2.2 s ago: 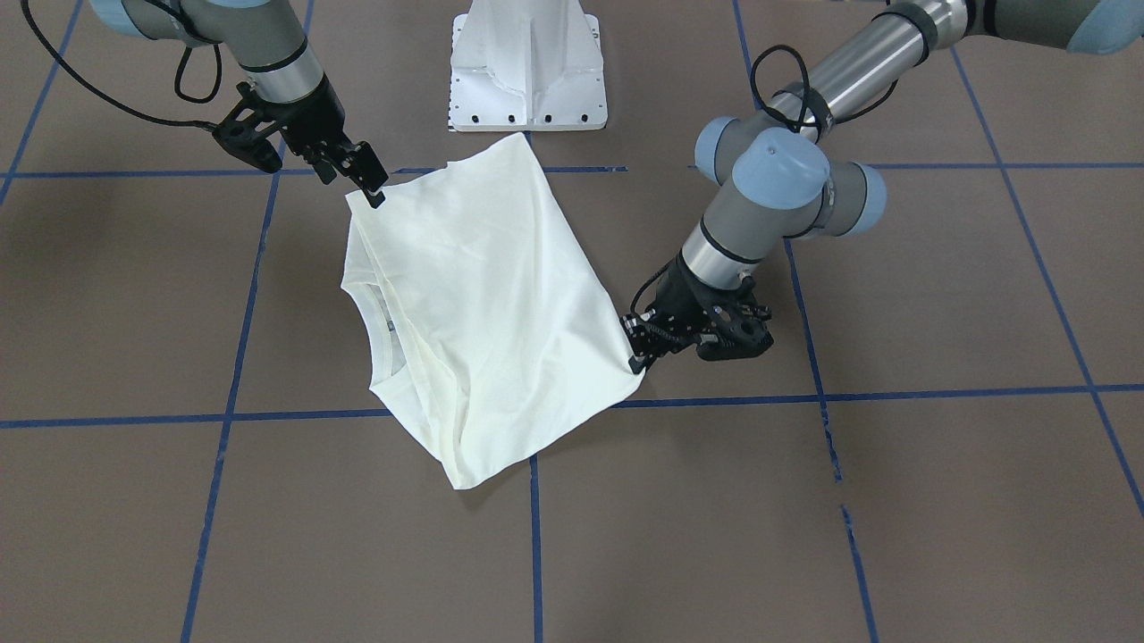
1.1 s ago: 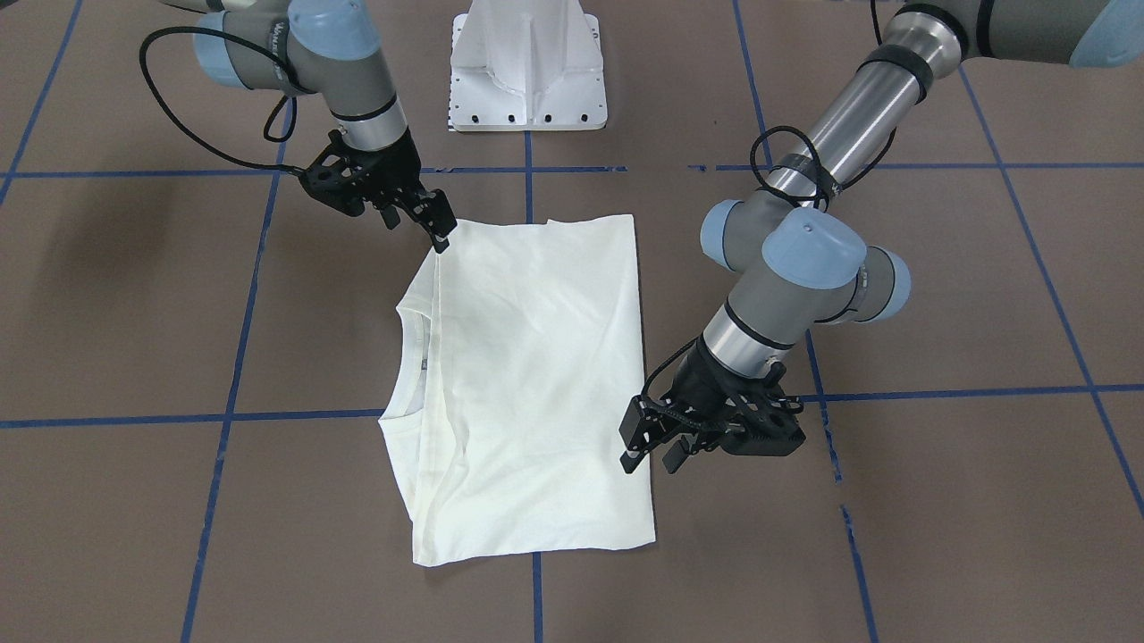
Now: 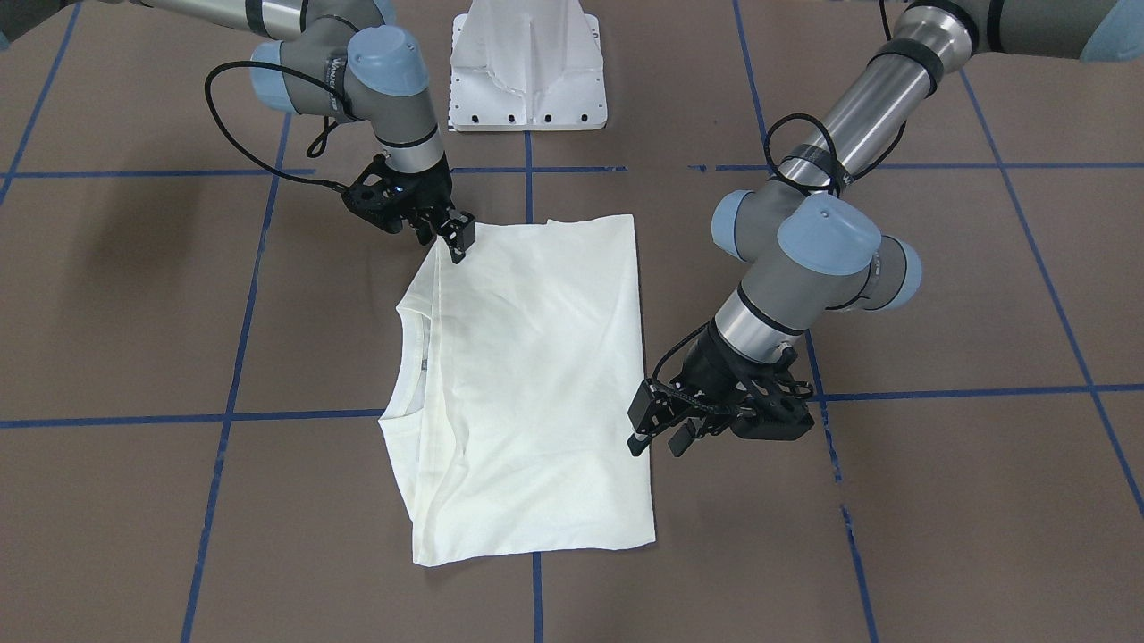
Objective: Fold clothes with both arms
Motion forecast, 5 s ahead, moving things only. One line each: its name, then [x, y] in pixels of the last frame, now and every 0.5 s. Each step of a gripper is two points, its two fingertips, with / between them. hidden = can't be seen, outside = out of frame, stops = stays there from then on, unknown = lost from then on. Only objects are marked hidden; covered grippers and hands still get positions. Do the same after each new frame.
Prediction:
white T-shirt: [529, 388] [528, 385] [526, 382] [525, 378] [524, 375] [524, 375] [523, 373] [522, 368] [524, 357] [531, 330] [538, 307]
robot's left gripper: [671, 453]/[633, 452] [676, 453]/[638, 452] [672, 389]/[638, 387] [627, 263]/[597, 264] [628, 227]/[599, 233] [639, 226]/[610, 233] [637, 226]/[613, 233] [626, 230]/[625, 230] [611, 173]/[610, 174] [591, 106]/[591, 106] [620, 188]/[619, 188]
robot's right gripper: [460, 261]/[426, 242] [448, 254]/[445, 252] [452, 240]/[450, 239] [450, 224]/[448, 224] [449, 224]/[447, 223] [449, 224]/[447, 223] [449, 224]/[447, 223] [449, 224]/[446, 223] [450, 207]/[448, 206] [438, 160]/[436, 160] [439, 245]/[437, 244]

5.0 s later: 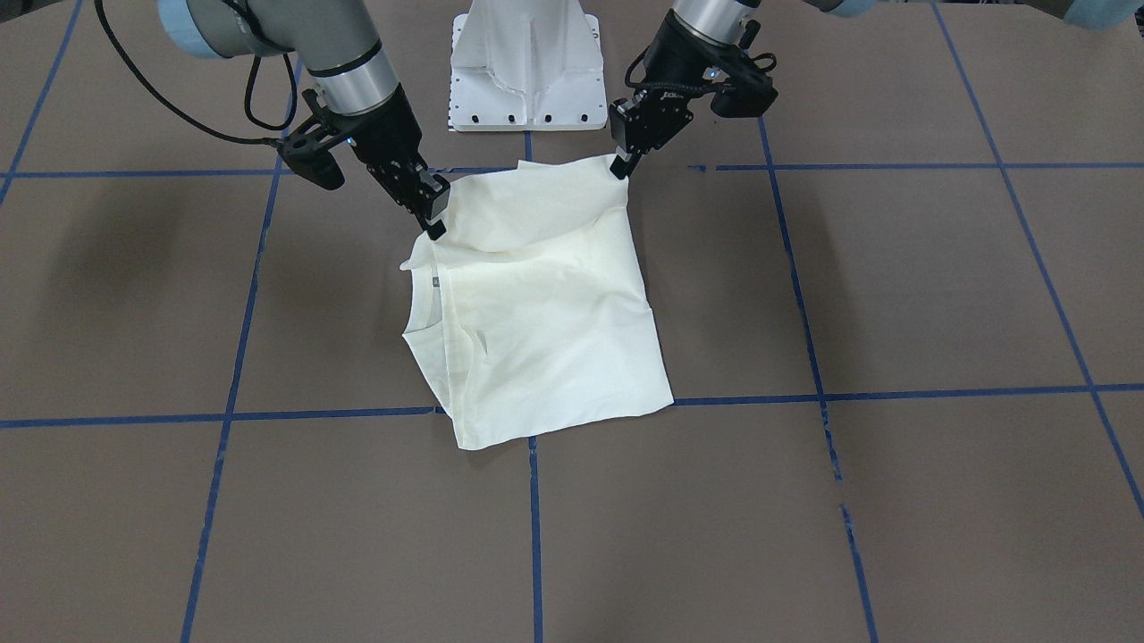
white T-shirt: [538, 305] [542, 327] [545, 347] [546, 351] stops
robot's left gripper: [617, 180]/[617, 181] [640, 260]/[640, 260] [648, 298]/[648, 298] [653, 319]/[652, 319] [655, 337]/[653, 337] [694, 385]/[676, 389] [699, 394]/[678, 397] [667, 357]/[642, 358] [661, 340]/[634, 341] [638, 305]/[612, 303] [639, 270]/[614, 267]
robot's right gripper: [438, 237]/[436, 236] [457, 314]/[455, 312] [465, 347]/[463, 345] [471, 363]/[470, 361] [472, 386]/[469, 383] [467, 423]/[441, 401] [476, 429]/[434, 395] [505, 393]/[464, 365] [507, 393]/[463, 360] [488, 392]/[473, 380] [477, 391]/[475, 390]

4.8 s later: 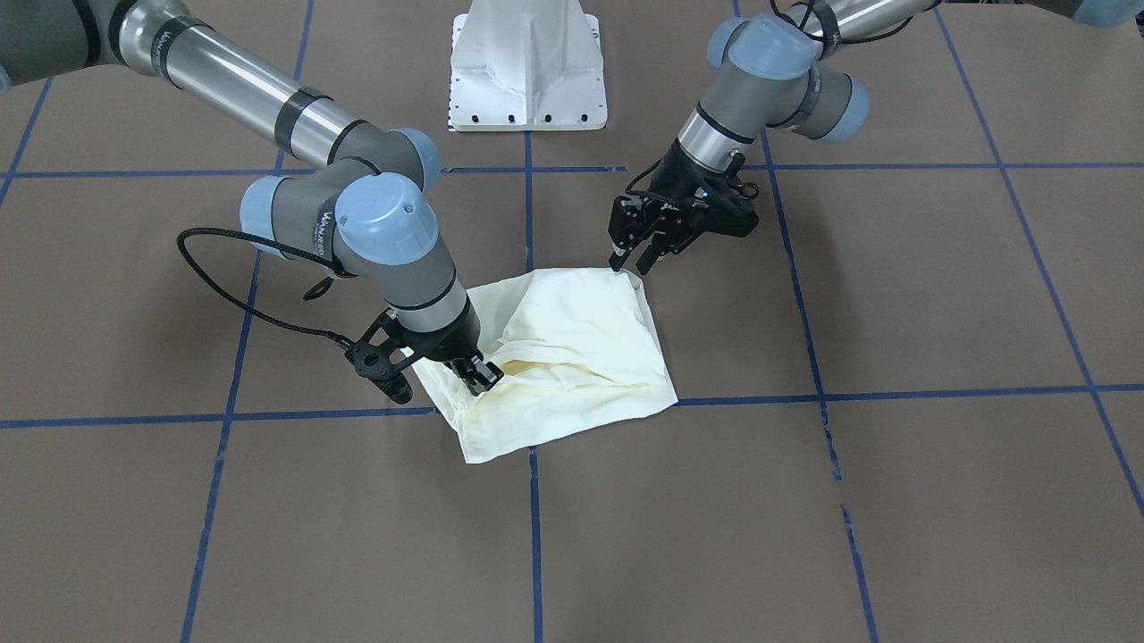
robot's left gripper: [638, 275]/[612, 271] [639, 271]/[613, 268] [645, 282]/[612, 275] [641, 286]/[609, 279] [633, 294]/[605, 286] [620, 287]/[619, 287] [621, 260]/[620, 259] [613, 245]/[611, 244] [639, 244]/[611, 234] [658, 297]/[637, 293] [651, 333]/[636, 331]
robot's right gripper: [479, 390]/[477, 388] [477, 392]/[475, 390] [477, 392]/[475, 390] [477, 392]/[475, 391] [477, 393]/[475, 391] [472, 397]/[470, 395] [461, 407]/[459, 405] [469, 413]/[468, 412] [483, 418]/[481, 416] stops

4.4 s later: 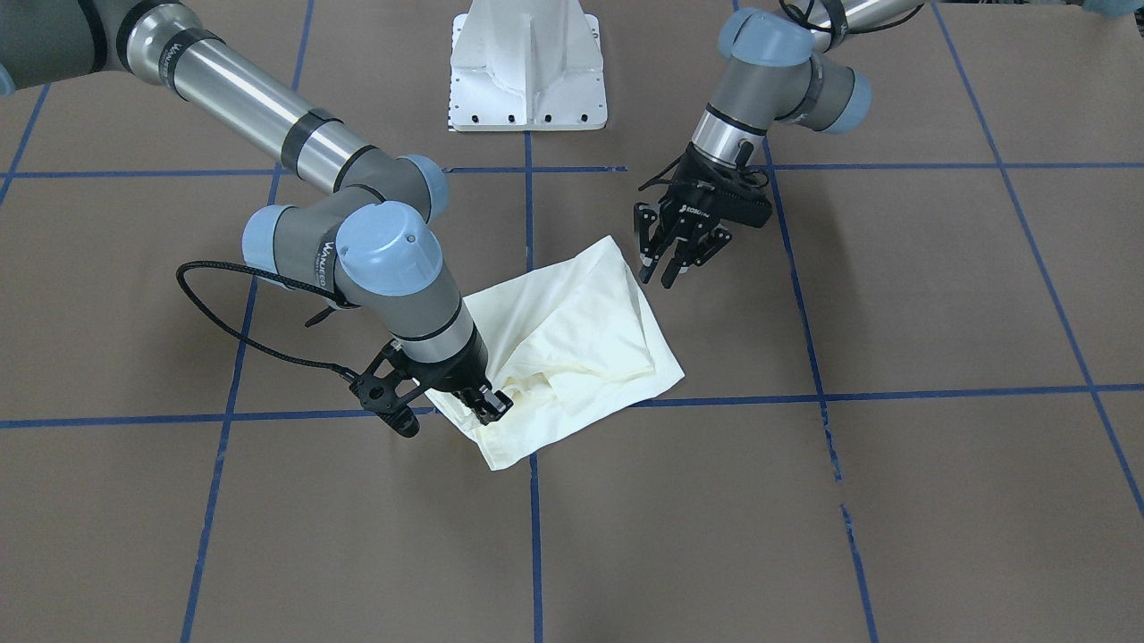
robot's left gripper: [665, 287]/[640, 281] [649, 328]/[635, 326] [651, 341]/[635, 341] [653, 364]/[636, 364] [649, 368]/[635, 369] [653, 371]/[652, 371] [674, 365]/[673, 365] [687, 365]/[686, 365] [697, 366]/[695, 366] [734, 379]/[715, 379] [905, 373]/[844, 356]
robot's right gripper: [488, 419]/[486, 417] [488, 419]/[486, 417] [487, 419]/[485, 417] [487, 419]/[485, 417] [487, 419]/[485, 418] [487, 419]/[485, 418] [497, 427]/[494, 425] [519, 448]/[504, 436] [540, 463]/[492, 426] [502, 464]/[453, 426] [307, 470]/[253, 441]

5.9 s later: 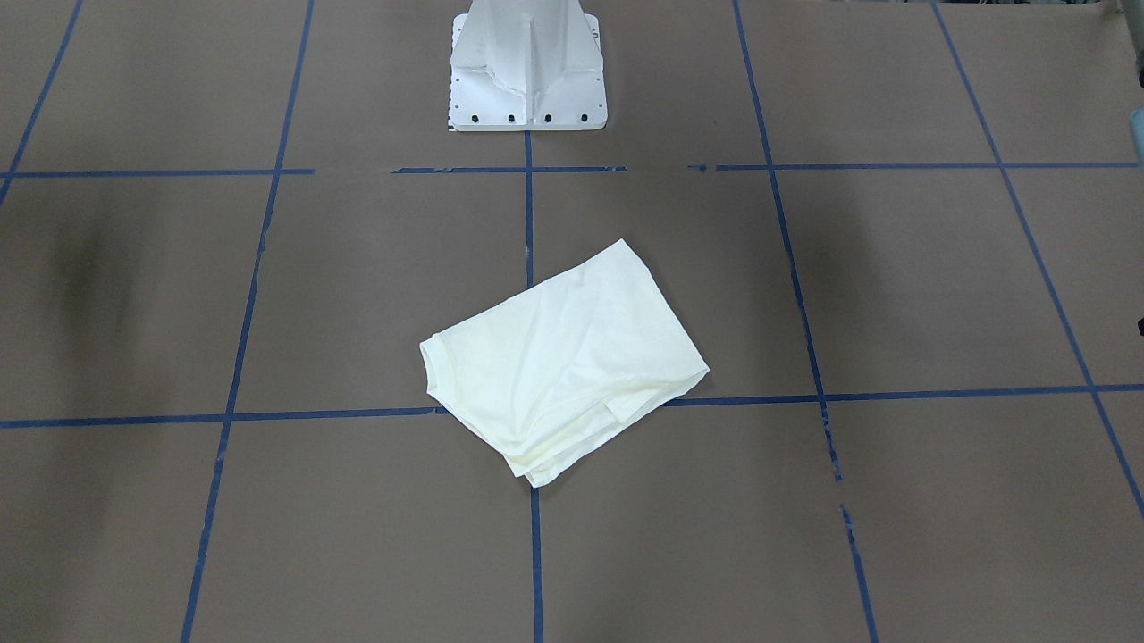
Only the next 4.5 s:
robot's left gripper: outside/[1142, 333] outside/[1140, 296] outside/[1134, 277] stops

